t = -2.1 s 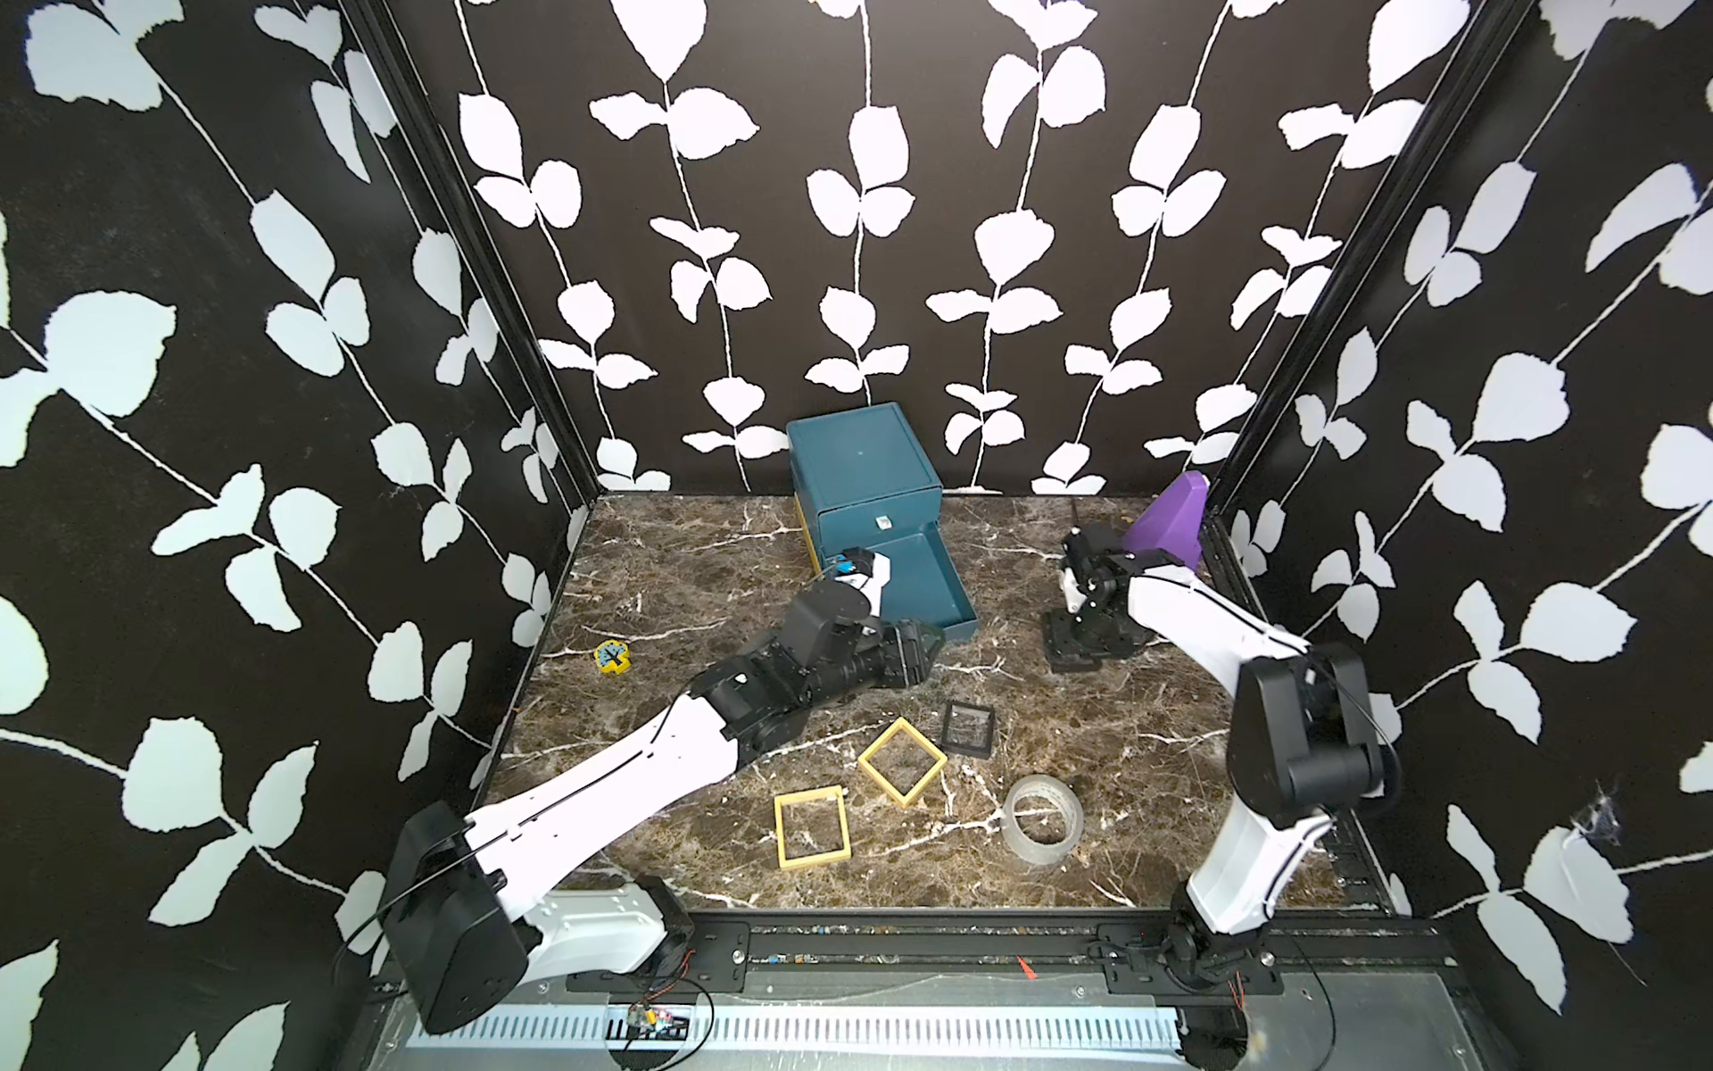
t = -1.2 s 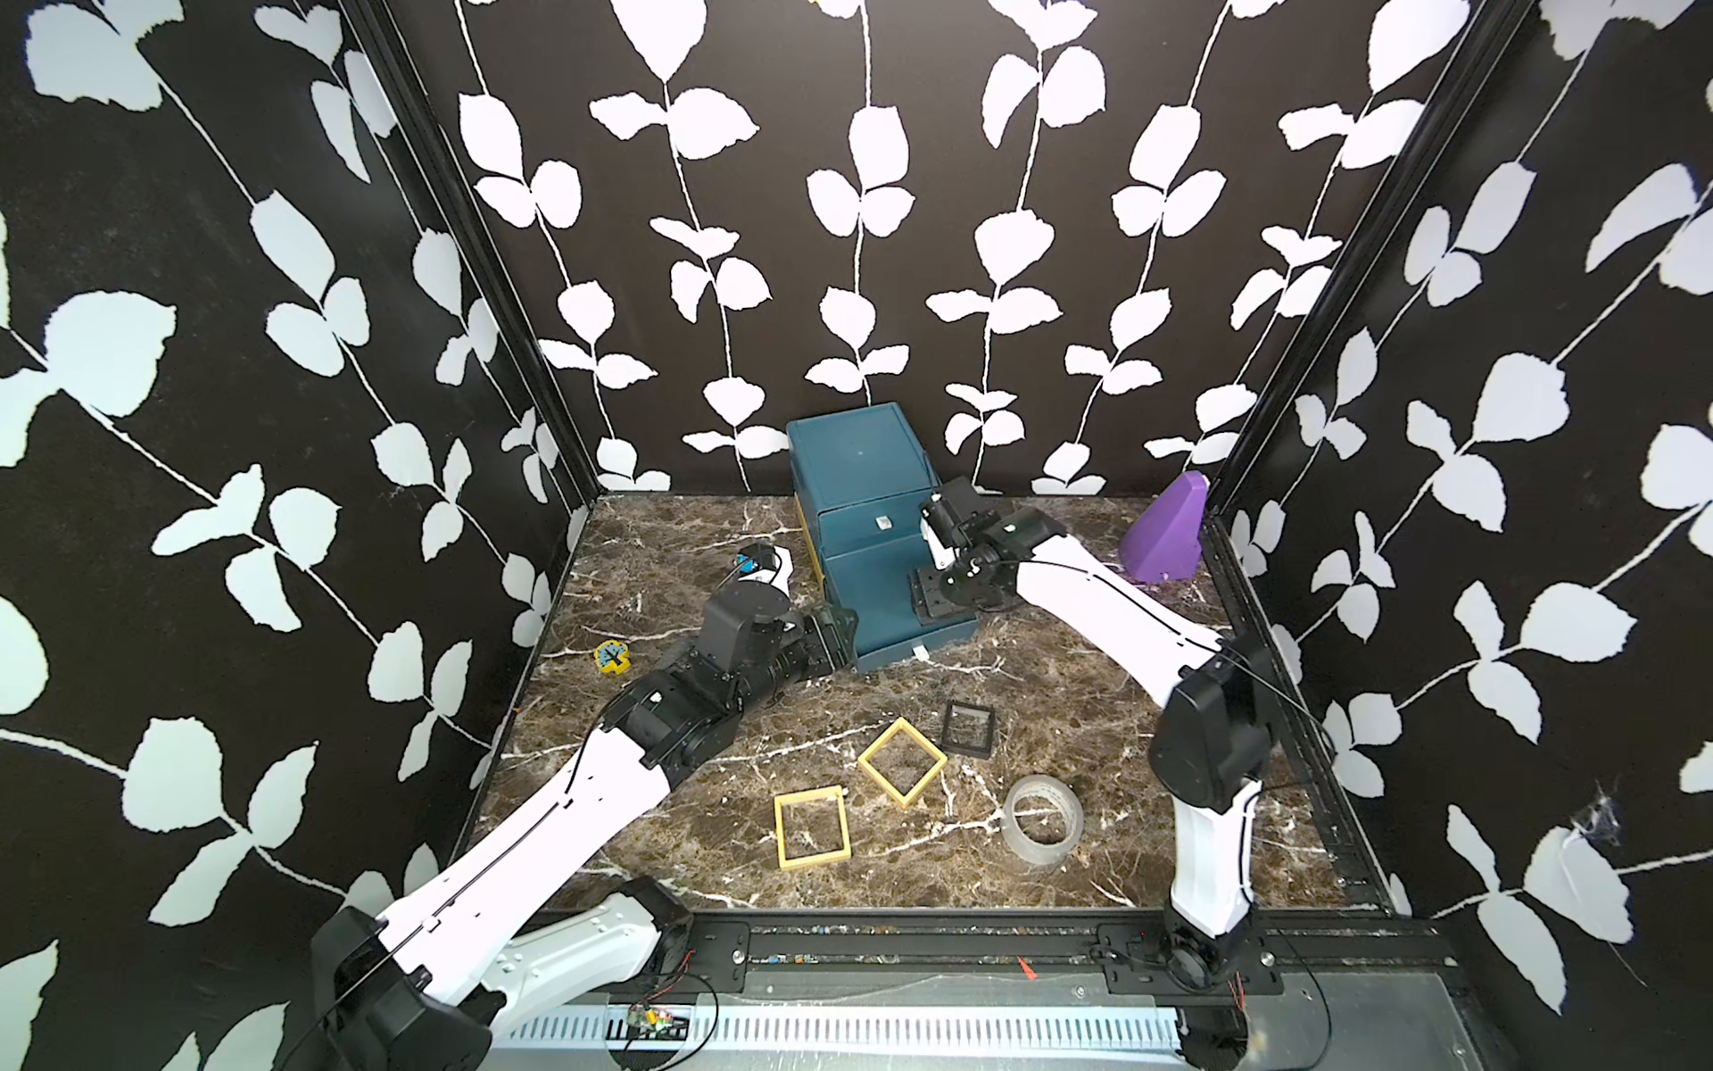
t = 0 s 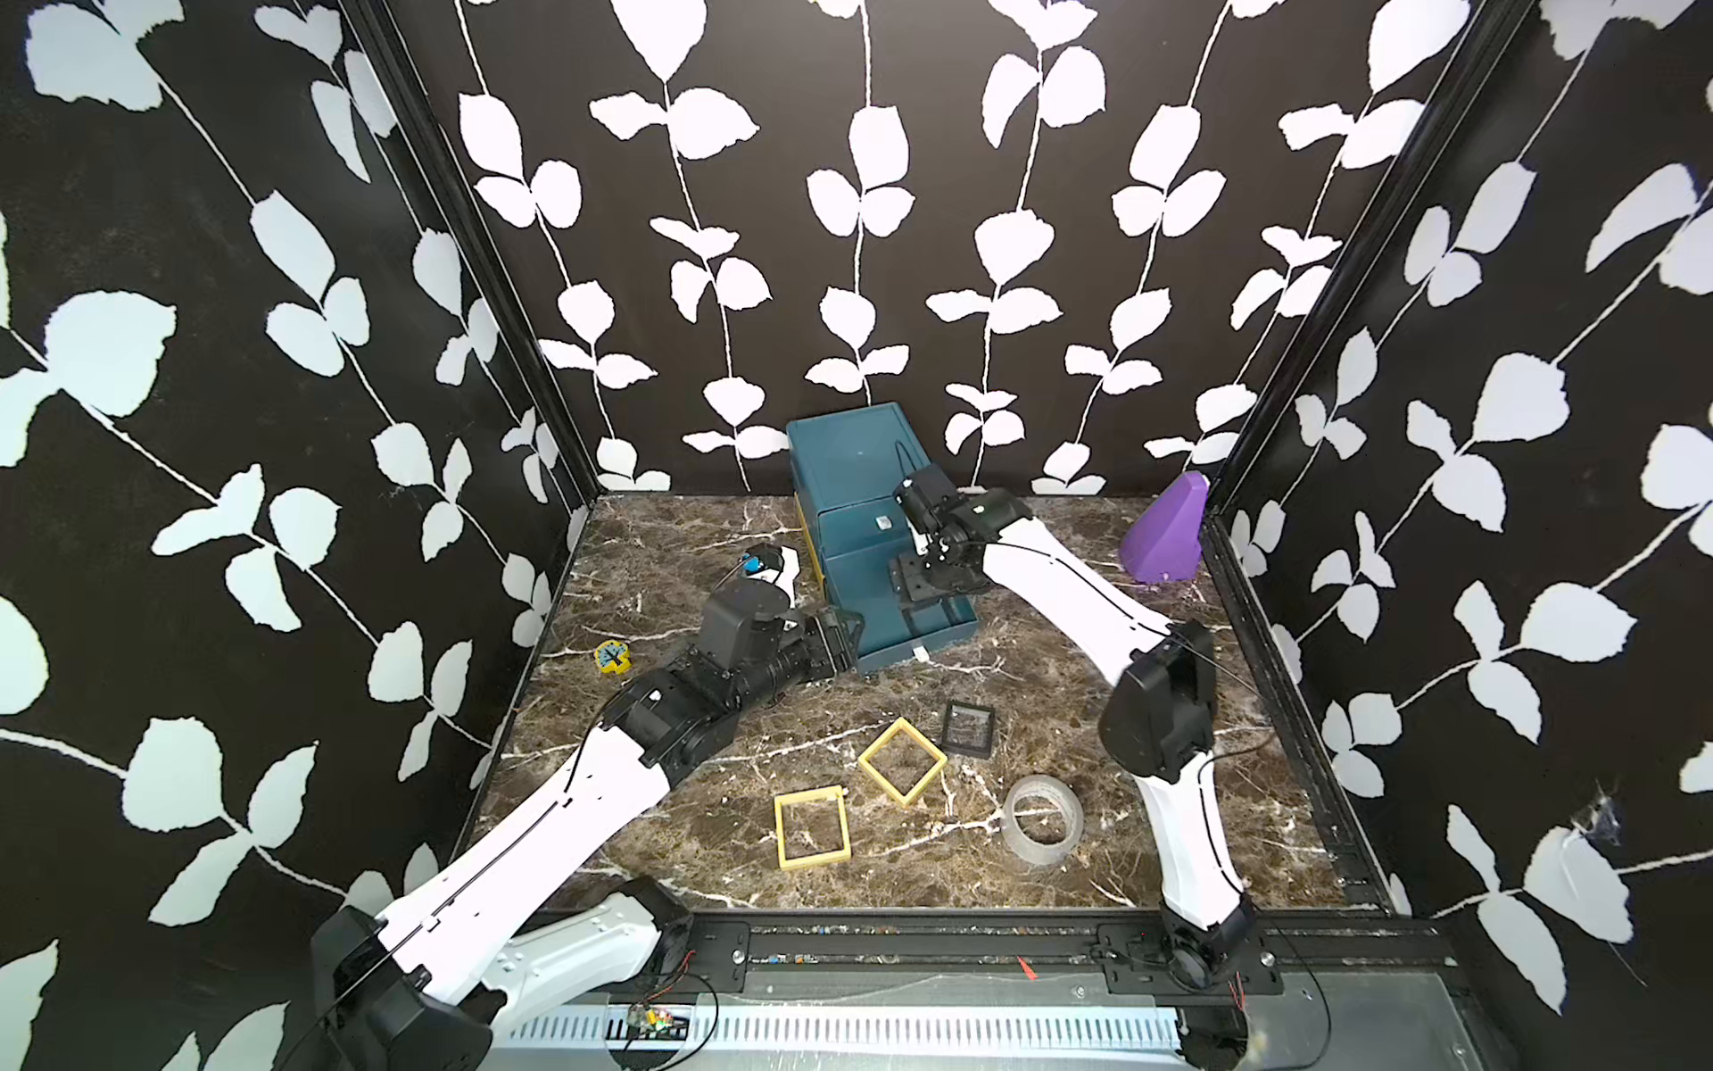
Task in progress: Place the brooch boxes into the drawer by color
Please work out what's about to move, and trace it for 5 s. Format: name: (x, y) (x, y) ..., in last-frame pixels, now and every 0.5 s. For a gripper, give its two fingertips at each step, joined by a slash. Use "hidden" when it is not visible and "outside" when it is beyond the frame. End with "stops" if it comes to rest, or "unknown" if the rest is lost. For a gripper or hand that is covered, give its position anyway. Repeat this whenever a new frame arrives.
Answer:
black square brooch box: (966, 728) (966, 728) (966, 728) (966, 728) (964, 728) (964, 702) (914, 638) (881, 607) (875, 610) (875, 627) (875, 634)
robot's left gripper: (823, 629)/(859, 619) (837, 664)/(871, 659) (842, 705)/(874, 701) (842, 704)/(874, 700) (841, 704)/(873, 699) (836, 699)/(869, 694) (803, 665)/(836, 654) (792, 656)/(824, 642) (790, 648)/(822, 633) stops
robot's right gripper: (899, 592)/(951, 583) (962, 644)/(1030, 659) (946, 714)/(1010, 734) (940, 721)/(1002, 741) (945, 734)/(997, 748) (954, 720)/(999, 728) (893, 621)/(942, 616) (858, 620)/(902, 611) (855, 624)/(897, 615) (854, 630)/(903, 621) (854, 602)/(905, 598)

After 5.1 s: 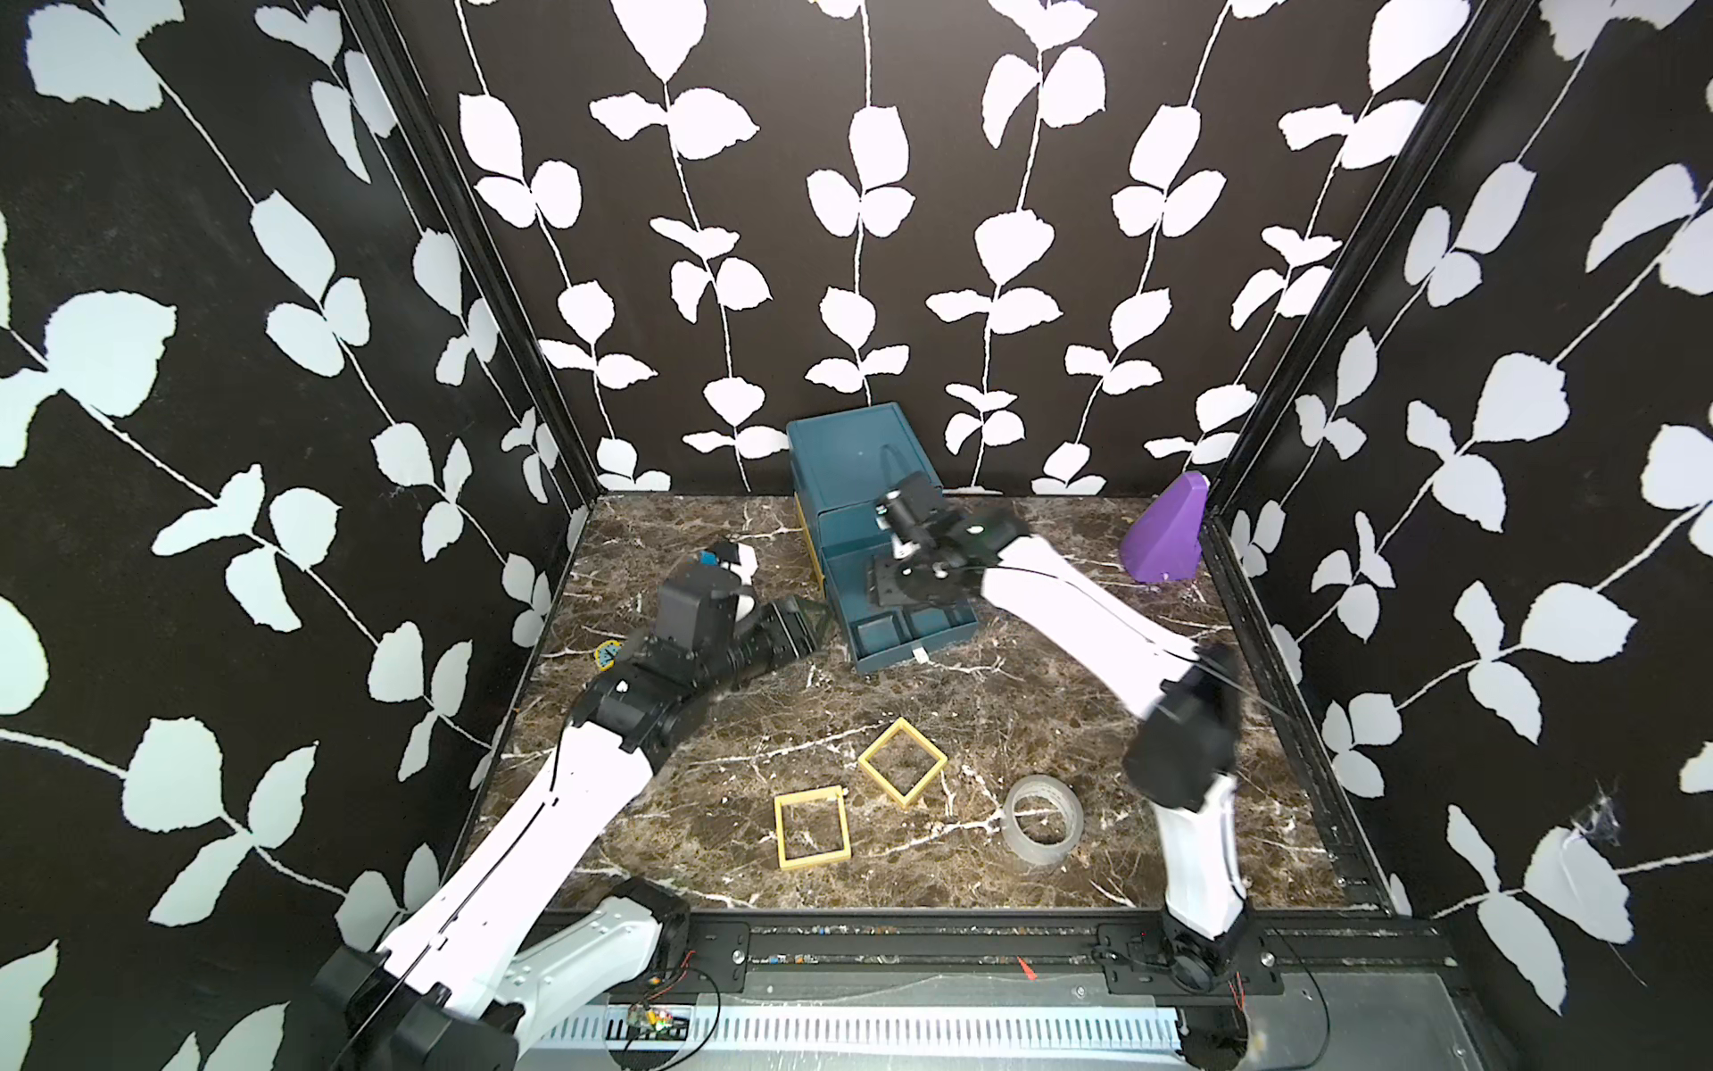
black square brooch box: (929, 619) (929, 619) (929, 619) (929, 619) (929, 615) (927, 592) (913, 561) hidden hidden hidden hidden
black square brooch box: (875, 635) (875, 635) (875, 635) (875, 635) (875, 631) (874, 607) (861, 574) hidden hidden hidden hidden
teal drawer: (897, 594) (897, 594) (897, 594) (897, 594) (897, 593) (895, 579) (886, 553) (874, 530) stops
robot's left gripper: (791, 628)/(825, 610) (788, 557)/(822, 537) (795, 507)/(824, 492) (808, 510)/(828, 501) stops
robot's right gripper: (868, 591)/(913, 592) (934, 638)/(954, 663) (924, 651)/(935, 679) (918, 654)/(923, 671) (917, 651)/(917, 651) (921, 624)/(921, 624) (902, 592)/(902, 592) (884, 559)/(884, 559) (879, 554)/(879, 554) (878, 550)/(879, 552) (894, 549)/(899, 581)

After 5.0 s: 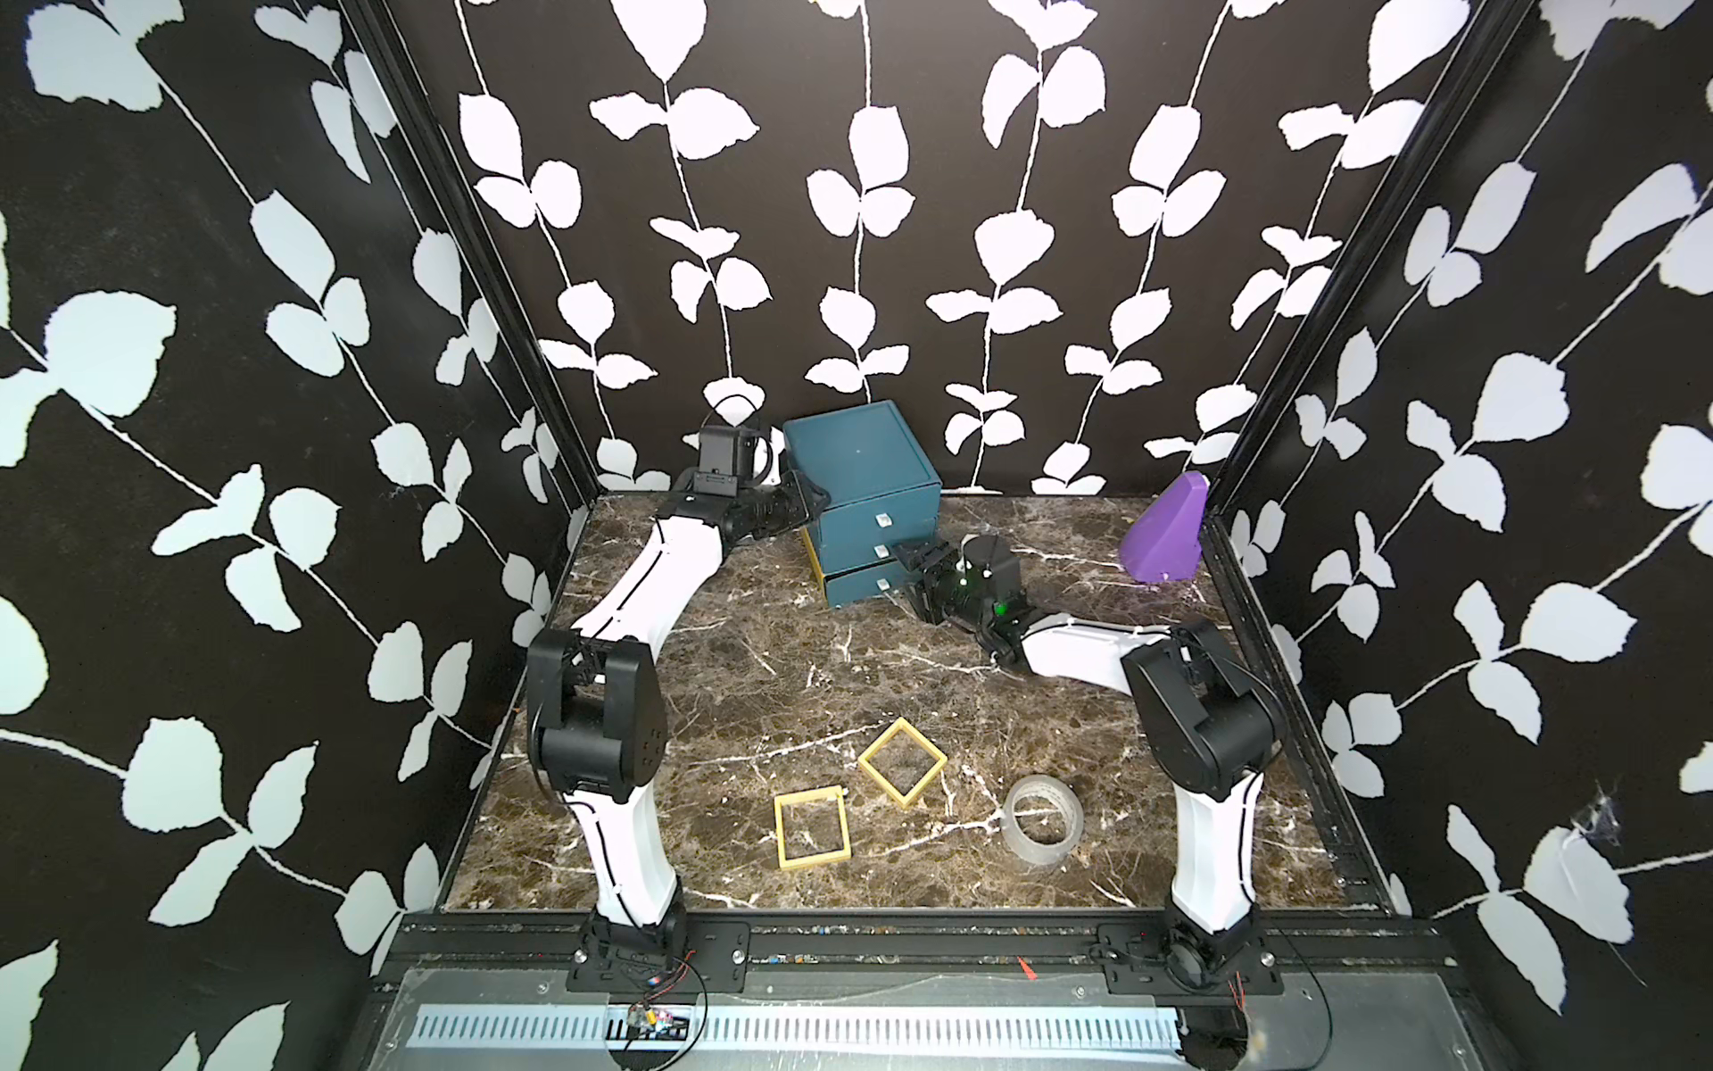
teal drawer: (870, 552) (870, 552) (870, 552) (872, 561) (888, 595) (894, 616) stops
robot's left gripper: (815, 506)/(830, 499) (815, 507)/(829, 500) (815, 506)/(829, 500) (815, 507)/(830, 500) (816, 507)/(830, 500) (815, 507)/(831, 500) (800, 519)/(827, 506) (814, 608)/(841, 599) (827, 734)/(857, 733) (824, 744)/(854, 742) (822, 748)/(852, 745)
robot's right gripper: (894, 549)/(899, 581) (889, 590)/(894, 610) (881, 576)/(884, 591) (885, 587)/(885, 587) (910, 634)/(910, 634) (913, 662)/(913, 662) (916, 632)/(937, 664) (940, 677)/(966, 677) (957, 738)/(977, 729) (942, 755)/(963, 743) (922, 751)/(940, 738)

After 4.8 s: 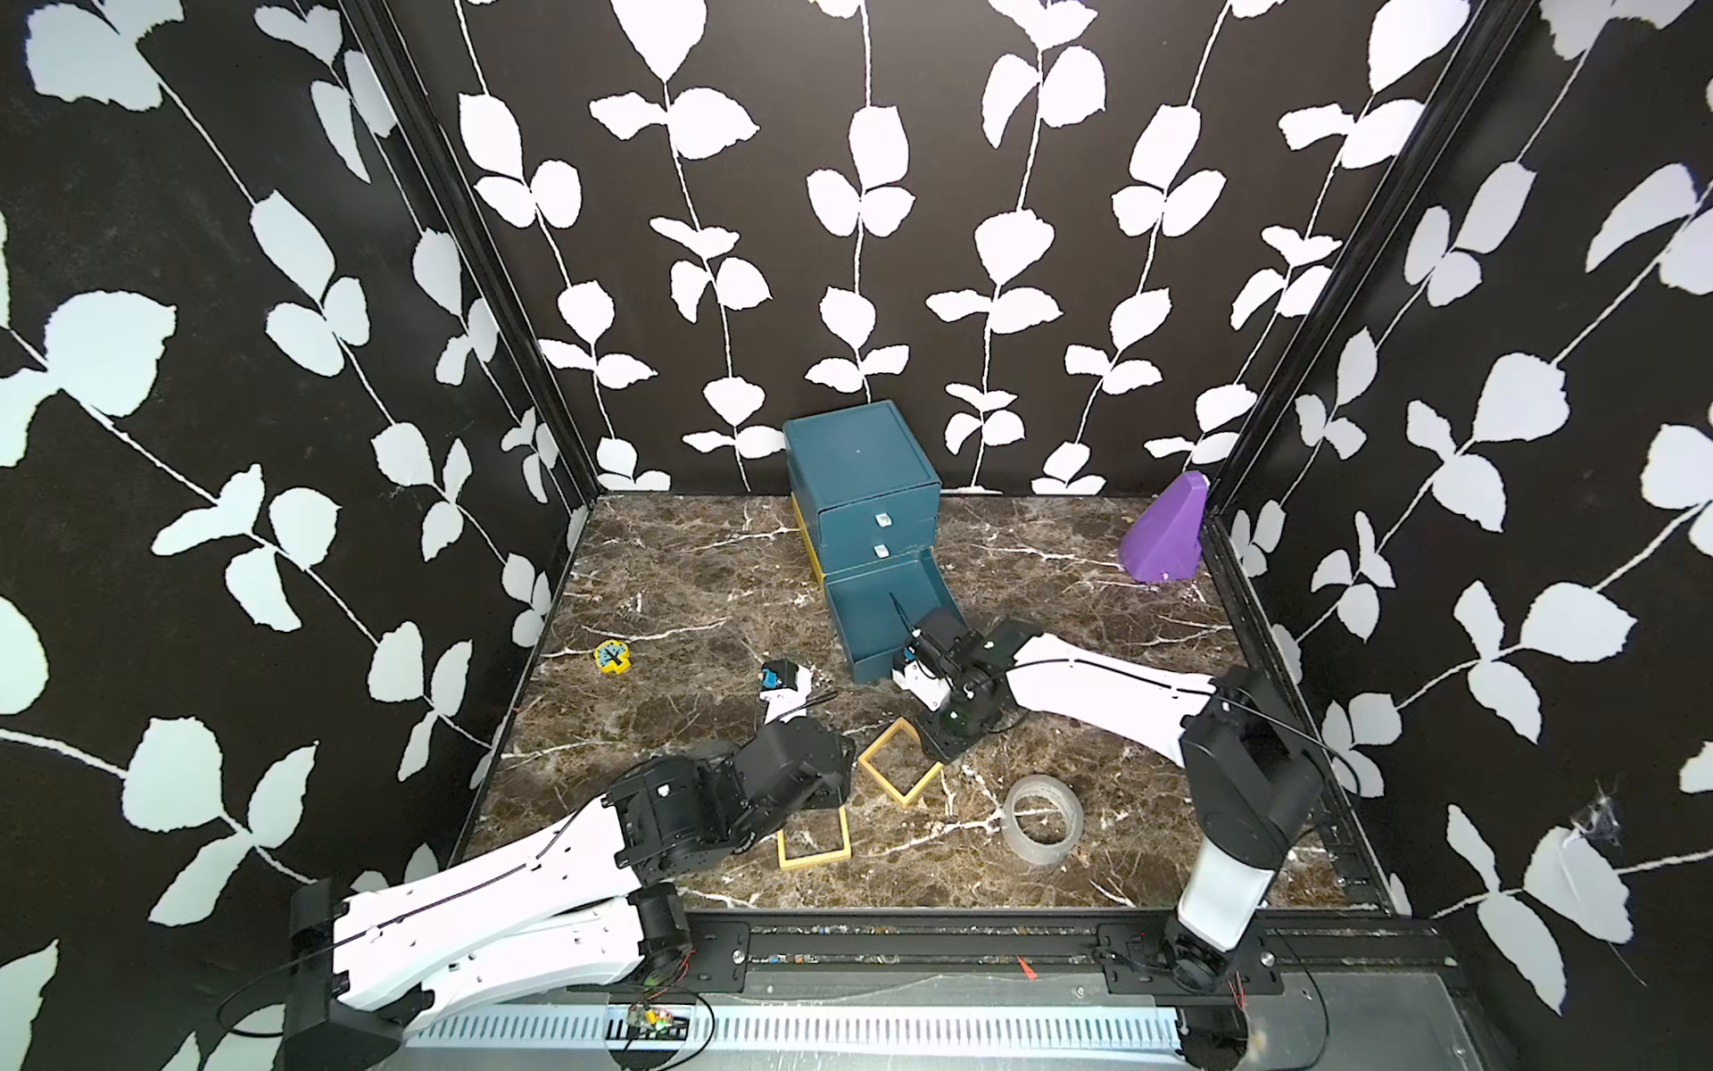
yellow square brooch box: (902, 763) (902, 763) (902, 763) (903, 759) (913, 726) (907, 613) stops
robot's left gripper: (822, 748)/(852, 745) (822, 748)/(852, 745) (821, 748)/(851, 746) (822, 748)/(851, 746) (820, 738)/(851, 735) (821, 683)/(847, 673) (822, 649)/(847, 639) (826, 651)/(851, 642) (827, 652)/(851, 642) (811, 673)/(835, 664) (762, 743)/(788, 734)
robot's right gripper: (925, 755)/(944, 742) (920, 748)/(934, 738) (920, 746)/(928, 741) (923, 748)/(928, 744) (940, 717)/(942, 716) (936, 616)/(938, 615) (927, 615)/(929, 614) (920, 618)/(922, 618) (913, 617)/(933, 616) (902, 620)/(924, 618) (874, 739)/(897, 734)

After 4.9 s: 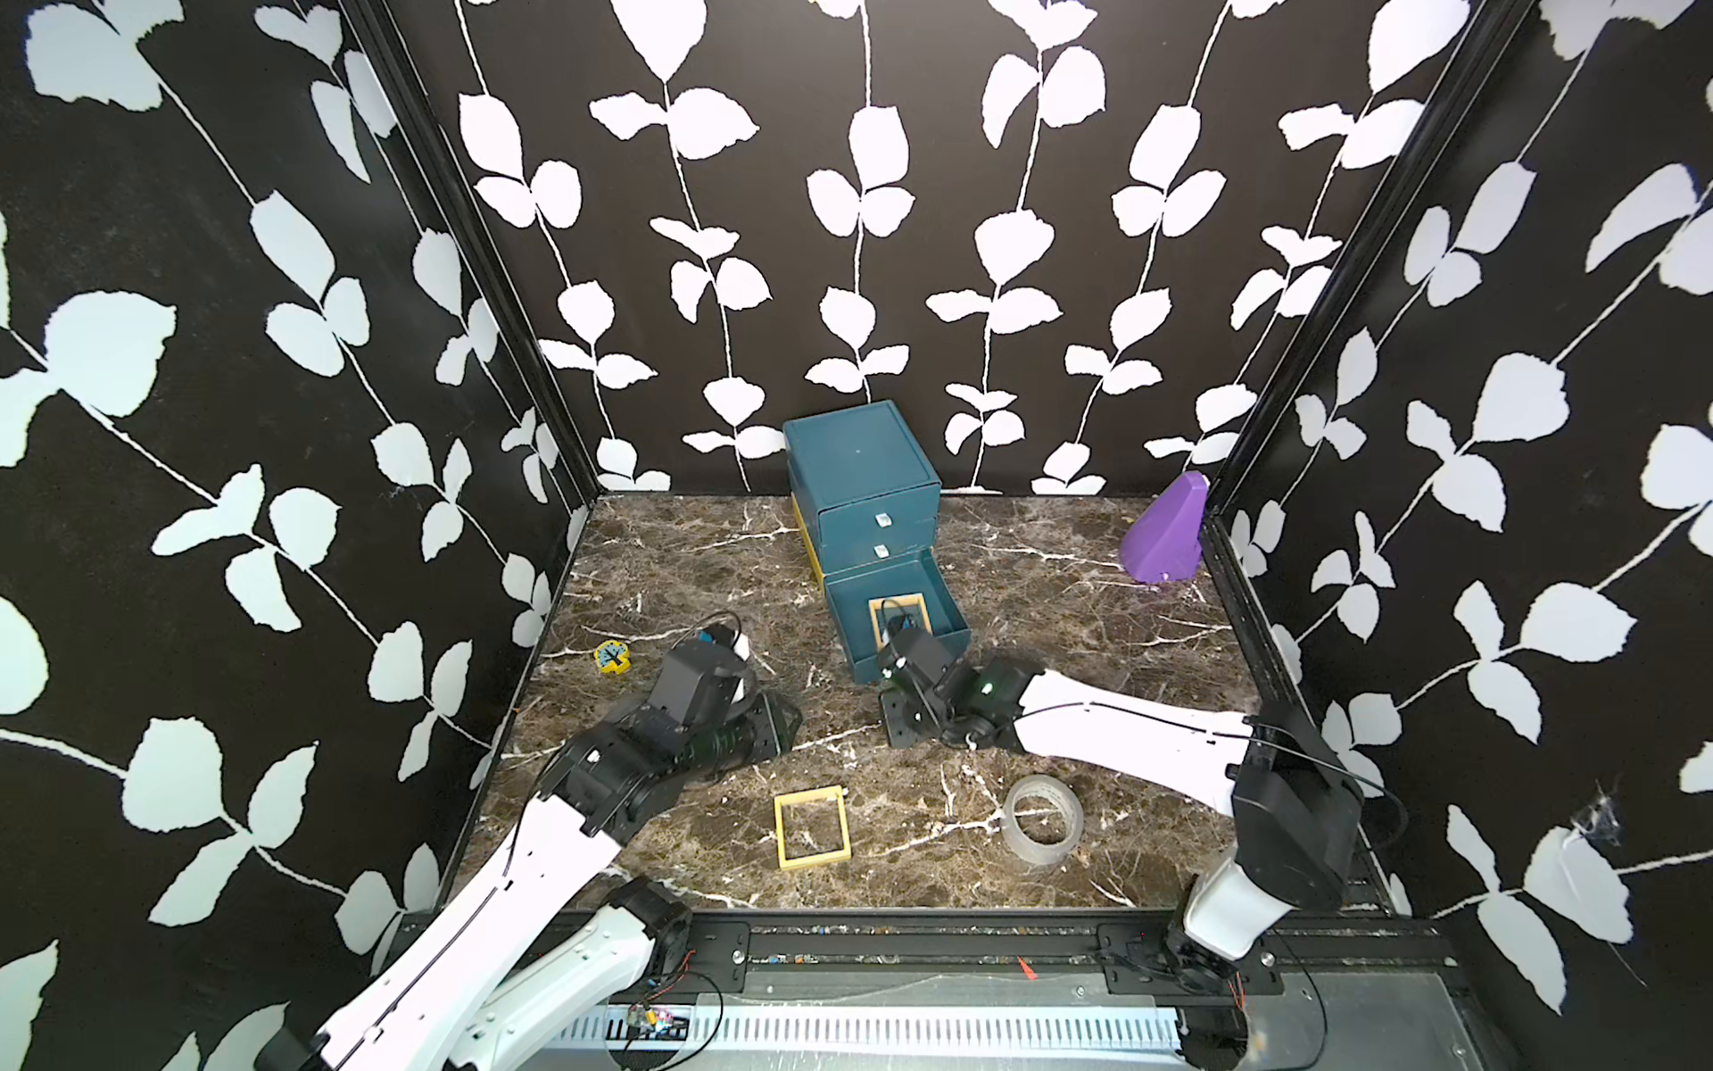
yellow square brooch box: (811, 827) (811, 827) (812, 827) (816, 827) (824, 814) (865, 688) (902, 602) (905, 592) (905, 594) stops
robot's left gripper: (772, 725)/(798, 716) (736, 789)/(763, 780) (734, 796)/(761, 787) (734, 799)/(761, 789) (752, 786)/(777, 778) (803, 719)/(828, 710) (819, 631)/(841, 620) (825, 609)/(846, 599) stops
robot's right gripper: (881, 716)/(904, 711) (849, 794)/(875, 787) (836, 816)/(860, 809) (842, 828)/(852, 825) (855, 806)/(857, 806) (896, 689)/(897, 689) (926, 605)/(928, 605) (926, 597)/(927, 597) (926, 601)/(928, 602) (928, 611)/(930, 612) (924, 618)/(929, 620)

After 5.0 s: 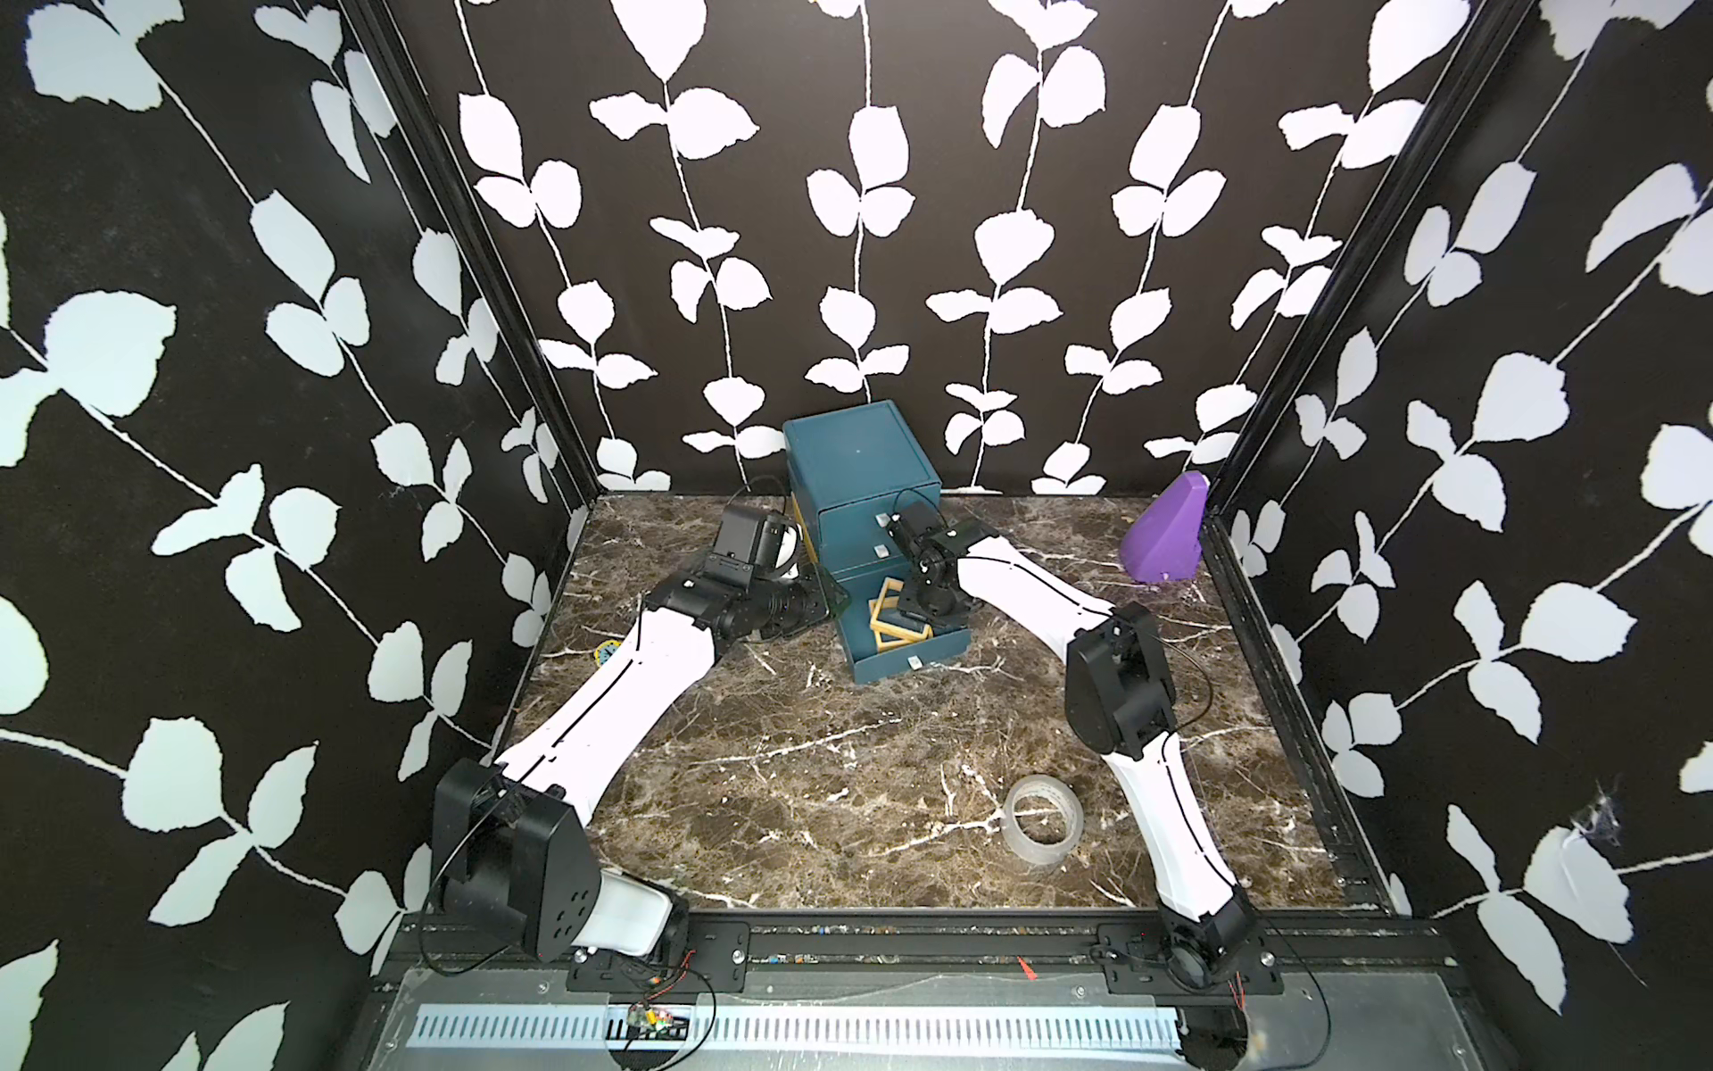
yellow square brooch box: (899, 619) (899, 619) (899, 619) (899, 617) (894, 607) (881, 579) (875, 565) hidden hidden hidden hidden
yellow square brooch box: (905, 608) (905, 610) (905, 610) (904, 609) (899, 599) (887, 571) (881, 557) hidden hidden hidden hidden
teal drawer: (894, 616) (894, 616) (894, 616) (893, 615) (889, 605) (877, 576) (871, 558) stops
robot's left gripper: (826, 609)/(848, 598) (825, 609)/(848, 597) (797, 548)/(827, 527) (803, 503)/(828, 488) (810, 505)/(829, 496) (814, 505)/(831, 496) (816, 506)/(833, 497) (815, 506)/(832, 497) (755, 535)/(810, 512) (640, 647)/(711, 646) (637, 669)/(701, 672)
robot's right gripper: (924, 618)/(929, 620) (915, 597)/(939, 606) (933, 623)/(948, 633) (925, 665)/(932, 671) (919, 641)/(929, 650) (899, 606)/(909, 616) (889, 582)/(897, 595) (886, 576)/(893, 591) (977, 523)/(1016, 566) (1139, 652)/(1211, 672) (1130, 647)/(1196, 658)

